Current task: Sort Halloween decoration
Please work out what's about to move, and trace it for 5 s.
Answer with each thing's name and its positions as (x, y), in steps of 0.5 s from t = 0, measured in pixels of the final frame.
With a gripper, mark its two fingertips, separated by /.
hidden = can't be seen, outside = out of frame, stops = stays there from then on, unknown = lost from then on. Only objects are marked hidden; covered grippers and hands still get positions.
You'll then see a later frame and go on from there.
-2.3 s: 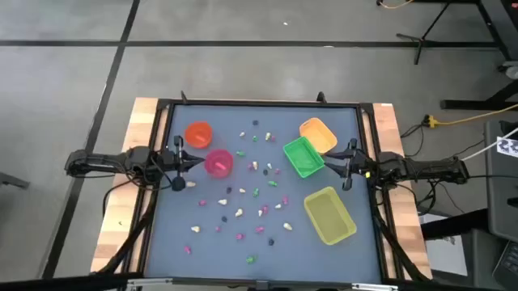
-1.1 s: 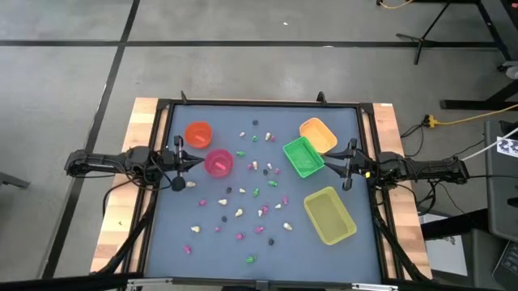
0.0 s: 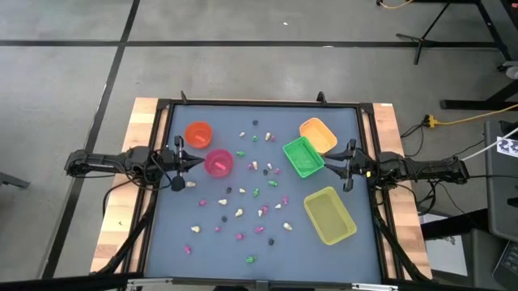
robot's right gripper: (324, 164)/(325, 157) (326, 157)/(328, 148) (330, 149)/(332, 139) (307, 134)/(315, 123) (276, 128)/(283, 117) (266, 132)/(272, 120) (266, 139)/(272, 128) (268, 140)/(274, 128) (269, 140)/(275, 129) (270, 140)/(273, 131) (271, 138)/(273, 133)

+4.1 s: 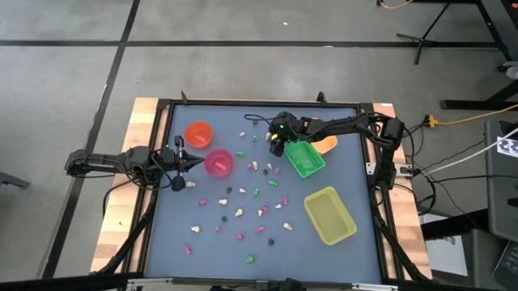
robot's left gripper: (205, 160)/(205, 160) (205, 160)/(205, 160) (205, 160)/(205, 160) (205, 160)/(205, 160) (205, 160)/(205, 160) (205, 160)/(205, 160) (205, 160)/(205, 160) (205, 160)/(205, 160) (205, 160)/(205, 160) (204, 158)/(204, 163) (210, 173)/(208, 180)
robot's right gripper: (269, 140)/(275, 129) (270, 139)/(273, 132) (271, 138)/(272, 134) (271, 136)/(272, 135) (271, 133)/(272, 131) (288, 130)/(288, 128) (308, 132)/(308, 130) (313, 130)/(313, 126) stops

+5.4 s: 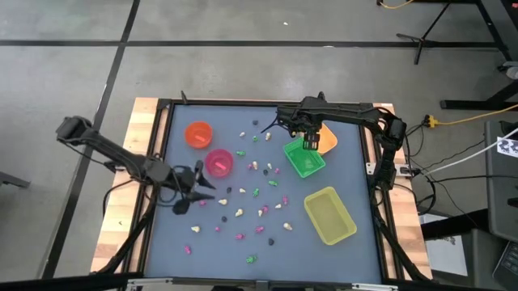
small purple Halloween figure: (218, 229) (218, 229) (218, 229) (218, 229) (218, 229) (218, 229) (224, 222) (243, 183) (247, 159) stops
robot's left gripper: (218, 194)/(216, 201) (223, 221)/(220, 228) (222, 228)/(220, 235) (222, 227)/(219, 234) (221, 229)/(220, 233) (221, 230)/(220, 232) (228, 220)/(228, 222) (245, 179)/(246, 180) (248, 158)/(249, 160) stops
robot's right gripper: (315, 134)/(316, 123) (314, 135)/(316, 124) (314, 135)/(315, 124) (314, 135)/(315, 124) (314, 135)/(315, 124) (315, 134)/(315, 124) (311, 129)/(313, 119) (280, 139)/(278, 129) (262, 155)/(260, 144) (253, 165)/(251, 155) (248, 168)/(246, 157)

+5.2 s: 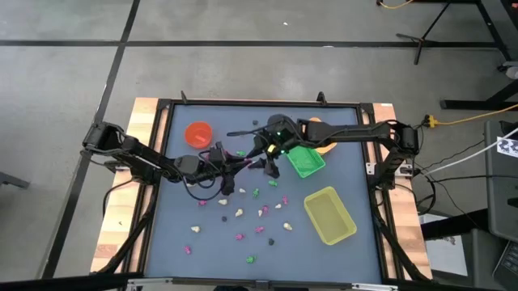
small purple Halloween figure: (248, 160) (248, 160) (249, 160) (261, 154) hidden hidden hidden hidden hidden hidden hidden
robot's right gripper: (248, 167)/(247, 158) (248, 163)/(248, 161) (248, 163)/(248, 161) (271, 148)/(272, 146) (314, 130)/(314, 128) (318, 129)/(319, 128) (317, 132)/(320, 125) (317, 132)/(320, 125) (300, 139)/(303, 132) (278, 156)/(276, 148) (277, 168)/(275, 160)

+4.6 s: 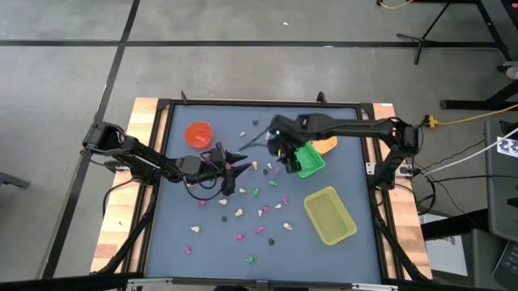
robot's right gripper: (277, 161)/(274, 152) (277, 169)/(274, 161) (278, 173)/(275, 165) (277, 176)/(275, 168) (277, 176)/(275, 168) (276, 173)/(276, 171) (277, 172)/(276, 169) (279, 149)/(279, 146) (302, 128)/(302, 126) (320, 123)/(320, 121) (320, 123)/(321, 121)

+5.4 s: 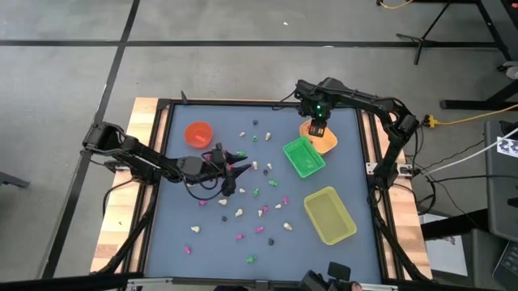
robot's left gripper: (249, 158)/(251, 165) (249, 158)/(251, 165) (249, 158)/(251, 165) (259, 155)/(261, 163) (258, 124)/(261, 130) (258, 120)/(261, 126) (258, 129)/(261, 135) (257, 131)/(259, 137) stops

